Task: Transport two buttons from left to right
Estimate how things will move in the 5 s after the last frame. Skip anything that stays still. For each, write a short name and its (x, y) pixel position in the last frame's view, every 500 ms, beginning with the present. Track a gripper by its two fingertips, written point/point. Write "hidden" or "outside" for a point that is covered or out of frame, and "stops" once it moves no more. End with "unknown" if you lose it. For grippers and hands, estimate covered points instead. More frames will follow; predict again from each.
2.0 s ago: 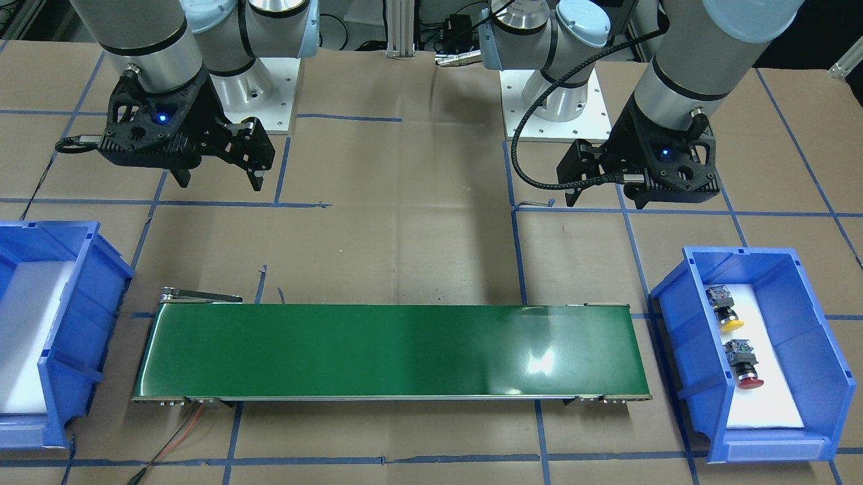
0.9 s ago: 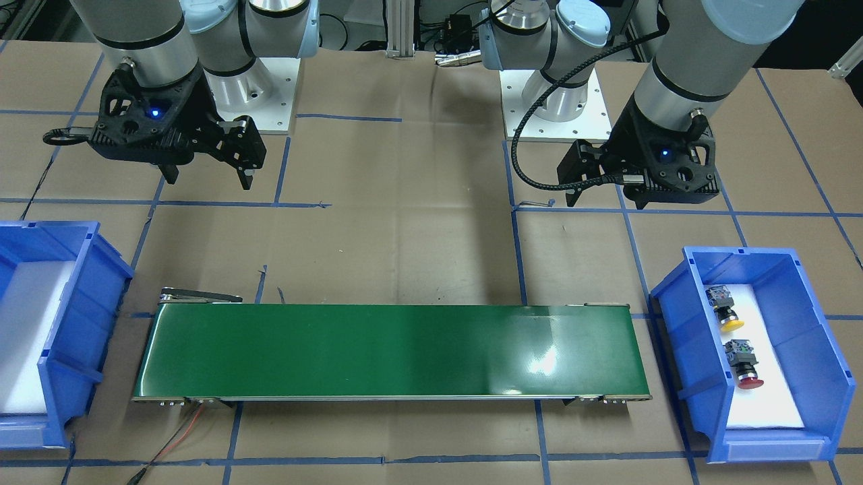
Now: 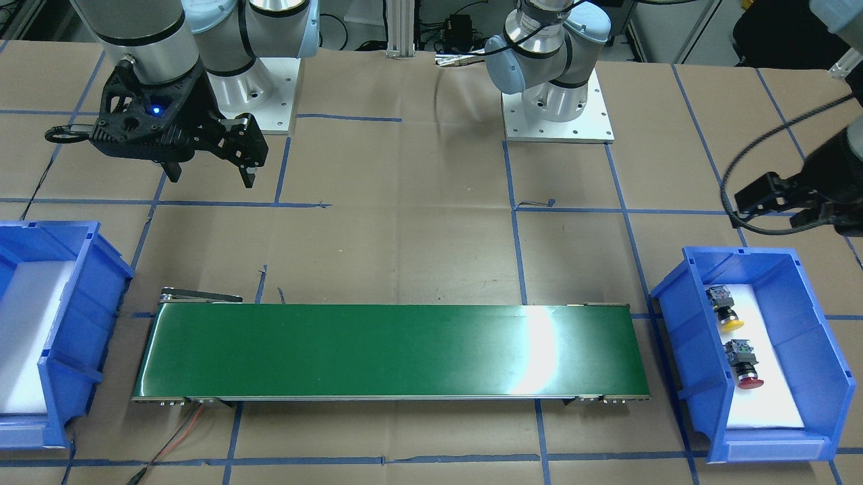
yellow push button: (723, 309) (723, 309) (723, 309) (723, 309) (724, 309) (730, 309) (736, 309) (747, 306) (757, 303) hidden hidden
robot's left gripper: (785, 226)/(730, 223) (813, 265)/(761, 264) (794, 300)/(744, 300) (756, 310)/(711, 310) (743, 310)/(701, 310) (730, 312)/(708, 312) (746, 315)/(726, 315) (793, 299)/(771, 299) (769, 305)/(745, 302) (662, 319)/(637, 317) (588, 333)/(565, 332)

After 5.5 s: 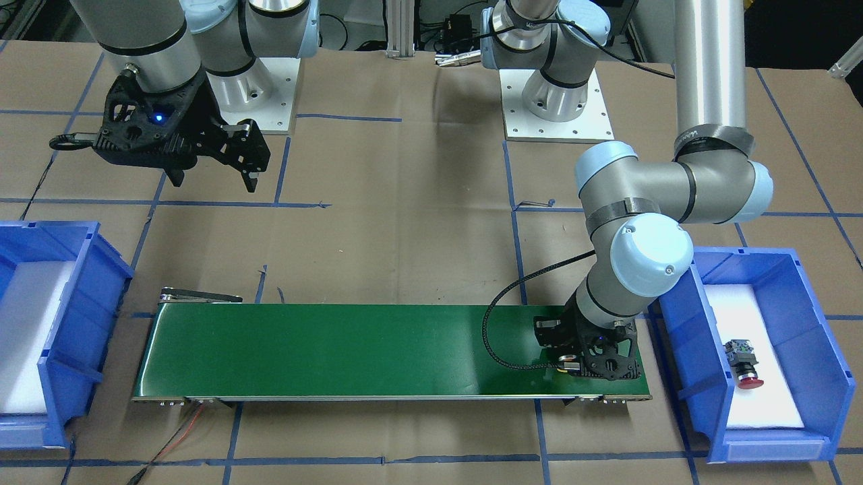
yellow push button: hidden hidden hidden (533, 348) (514, 348) (500, 348) (487, 348) (473, 348) (458, 348) (443, 348) (429, 348)
robot's left gripper: (572, 349)/(550, 348) (590, 347)/(541, 346) (628, 337)/(571, 337) (721, 319)/(658, 317) (801, 320)/(739, 314) (844, 330)/(786, 324) (827, 346)/(772, 343) (801, 358)/(749, 356) (774, 361)/(725, 360) (765, 365)/(717, 363) (759, 366)/(726, 366)

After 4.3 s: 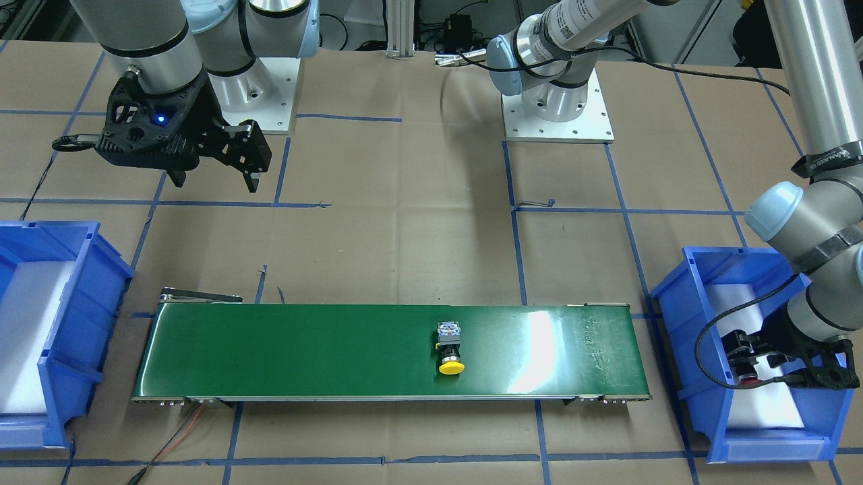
yellow push button: (449, 348) (435, 348) (420, 348) (405, 348) (390, 348) (374, 348) (358, 348) (341, 348) (326, 348) (313, 348) (300, 348)
red push button: (743, 364) (743, 364) (754, 360) (780, 336) (751, 327) (711, 323) (669, 328) (627, 333) (594, 337) (585, 337) (577, 338)
robot's left gripper: (767, 364)/(718, 363) (763, 365)/(720, 364) (763, 367)/(741, 367) (791, 343)/(767, 342) (802, 317)/(777, 317) (711, 327)/(686, 329) (626, 325)/(602, 329) (613, 340)/(591, 344) (606, 336)/(585, 339) (615, 335)/(580, 340) (636, 325)/(583, 333)
robot's right gripper: (252, 187)/(186, 182) (252, 187)/(186, 182) (253, 187)/(186, 182) (253, 188)/(186, 182) (253, 188)/(186, 182) (257, 190)/(191, 185) (257, 190)/(191, 185) (258, 190)/(192, 185) (259, 191)/(193, 186) (259, 194)/(194, 189) (258, 203)/(192, 198)

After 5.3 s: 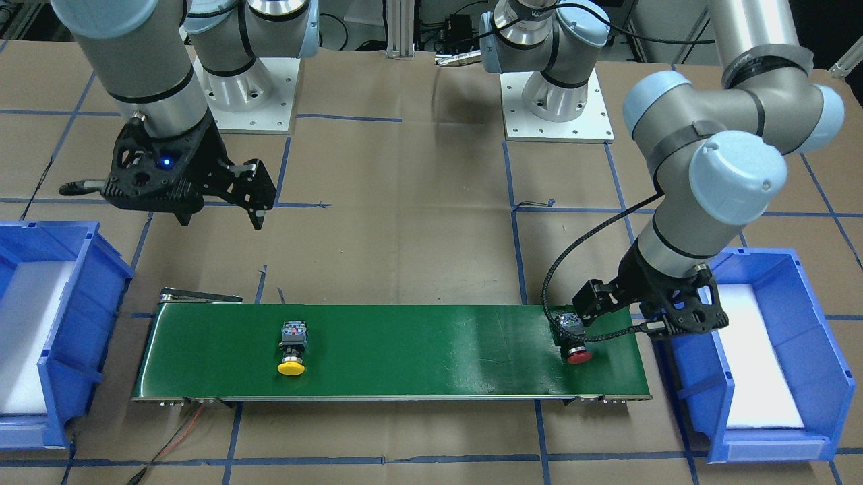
yellow push button: (293, 348) (272, 348) (260, 347) (248, 347) (239, 346) hidden hidden hidden (7, 300) (24, 302) (41, 304)
red push button: (572, 338) (552, 338) (540, 338) (527, 338) (514, 338) (501, 338) (487, 338) (474, 338) (460, 338) (446, 338) (432, 338)
robot's left gripper: (640, 294)/(584, 301) (626, 210)/(566, 212) (628, 174)/(565, 172) (631, 173)/(569, 171) (631, 173)/(569, 171) (631, 174)/(568, 171) (631, 178)/(569, 176) (632, 185)/(570, 183) stops
robot's right gripper: (257, 255)/(190, 251) (266, 326)/(204, 323) (275, 349)/(217, 346) (271, 354)/(226, 351) (242, 356)/(218, 354) (143, 351)/(114, 348) outside outside (20, 306)/outside (46, 310)/(22, 311) (52, 308)/(26, 309)

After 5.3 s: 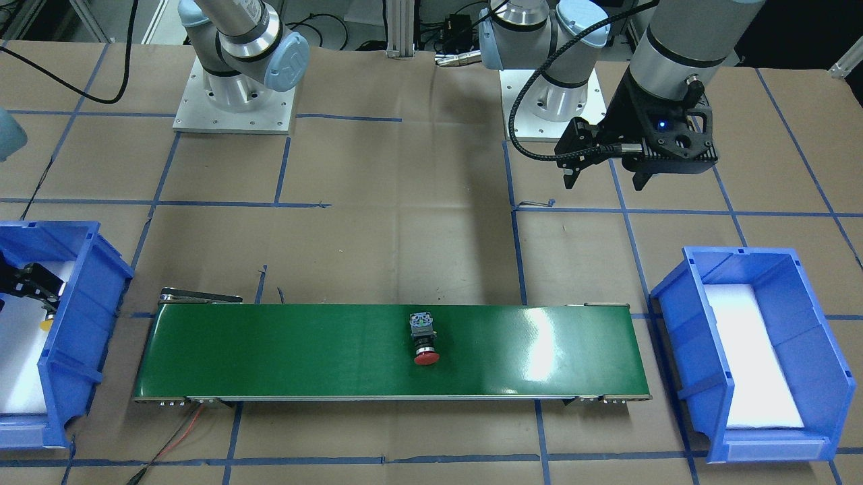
red push button: (423, 338) (409, 338) (396, 338) (384, 338) (372, 338) (354, 338) (337, 338) (324, 338) (312, 338) (298, 338) (283, 338)
robot's right gripper: (52, 306)/(5, 308) outside (2, 336)/outside (147, 342)/(62, 355) (228, 328)/(155, 334) (244, 333)/(176, 337) (262, 337)/(197, 338) (273, 338)/(210, 340) (282, 329)/(222, 332) (290, 327)/(232, 330) (302, 330)/(247, 333)

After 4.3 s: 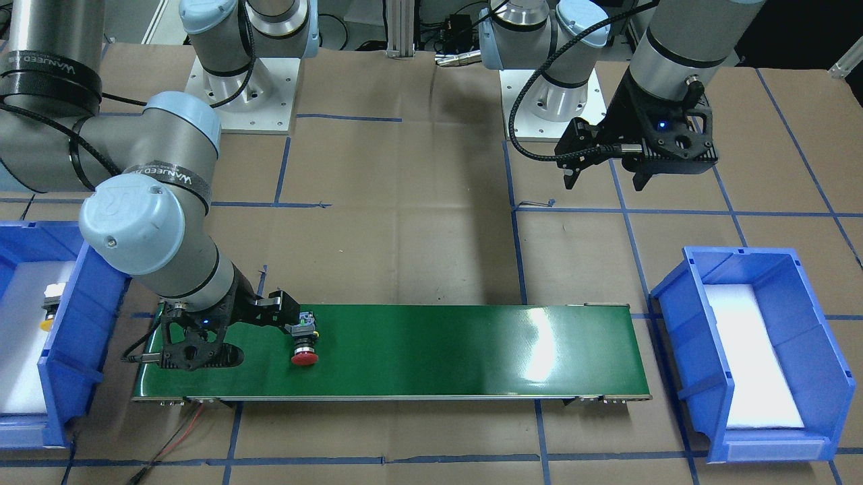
red push button: (303, 338) (289, 338) (274, 338) (247, 339) (134, 342) (21, 346) (3, 353) (4, 361) (5, 369) (12, 374) (18, 379)
robot's right gripper: (286, 327)/(227, 329) (300, 327)/(244, 330) (303, 333)/(250, 336) (279, 334)/(237, 337) (223, 337)/(195, 338) (87, 340)/(53, 339) outside outside (23, 361)/outside (28, 368)/(1, 369) (32, 366)/outside

